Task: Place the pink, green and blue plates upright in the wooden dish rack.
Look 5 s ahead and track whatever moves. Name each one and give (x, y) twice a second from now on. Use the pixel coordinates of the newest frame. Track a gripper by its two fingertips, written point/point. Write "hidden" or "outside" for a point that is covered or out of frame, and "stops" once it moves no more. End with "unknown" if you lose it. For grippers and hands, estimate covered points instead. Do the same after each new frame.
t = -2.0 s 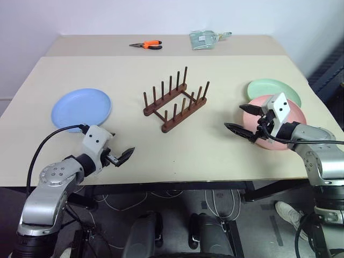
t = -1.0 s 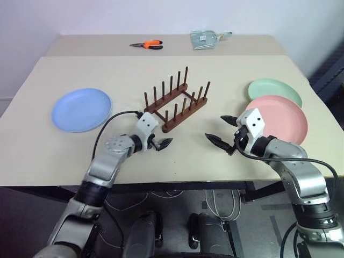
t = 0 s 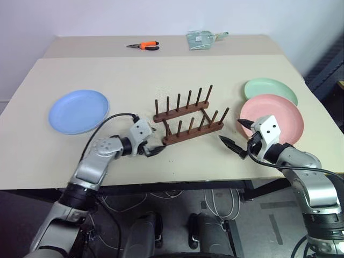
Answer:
wooden dish rack: (189, 117) (189, 117) (187, 106) stops
pink plate: (274, 121) (274, 121) (270, 120) (270, 120) (275, 120) (273, 61) (230, 58) (226, 62) (223, 78) (219, 85) (219, 85)
left gripper: (156, 130)/(166, 146) (173, 150)/(176, 154) (162, 127)/(167, 130) (161, 131)/(164, 132) (177, 139)/(180, 142) (175, 141)/(178, 144) (174, 138)/(177, 141) (174, 137)/(176, 140) (173, 137)/(176, 140) (171, 130)/(187, 146) (178, 130)/(193, 148)
right gripper: (237, 120)/(219, 135) (218, 134)/(216, 136) (216, 121)/(213, 124) (250, 122)/(234, 137) (254, 133)/(252, 136) (267, 75)/(259, 78) (234, 52)/(232, 52) (232, 53)/(230, 54) (230, 58)/(227, 59) (284, 69)/(268, 74) (260, 103)/(257, 106)

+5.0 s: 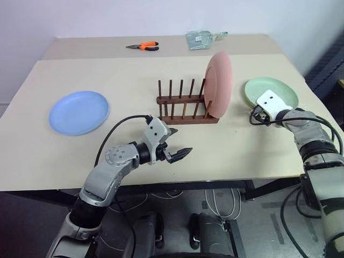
green plate: (271, 95) (284, 80) (263, 17) (199, 48) (193, 77) (193, 84) (193, 84) (197, 85) (190, 84) stops
blue plate: (80, 112) (80, 112) (80, 112) (80, 112) (80, 112) (80, 112) (80, 112) (83, 110) (125, 75) (137, 66) (147, 54)
left gripper: (178, 130)/(193, 148) (174, 133)/(189, 151) (164, 132)/(178, 149) (159, 135)/(173, 151) (152, 129)/(168, 143) (124, 97)/(146, 99) (56, 105)/(58, 121) (68, 124)/(70, 128) (92, 74)/(95, 80) (98, 90)/(105, 95) (98, 110)/(112, 114)
right gripper: (260, 103)/(257, 106) (271, 94)/(269, 97) (270, 18)/(261, 20) (210, 39)/(206, 41) (199, 60)/(194, 64) (199, 48)/(189, 65) (187, 53)/(174, 88) (171, 90)/(160, 121) (152, 85)/(147, 117) (147, 75)/(143, 96) (150, 62)/(145, 72)

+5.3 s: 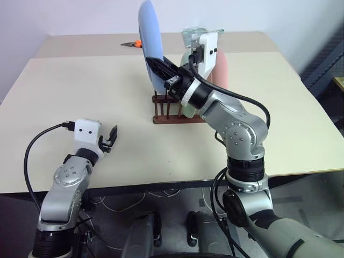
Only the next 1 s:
blue plate: (153, 47) (161, 66) (162, 81)
left gripper: (98, 121)/(117, 125) (105, 120)/(123, 125) (106, 120)/(127, 126)
right gripper: (152, 55)/(146, 58) (159, 64)/(155, 66) (166, 62)/(149, 71)

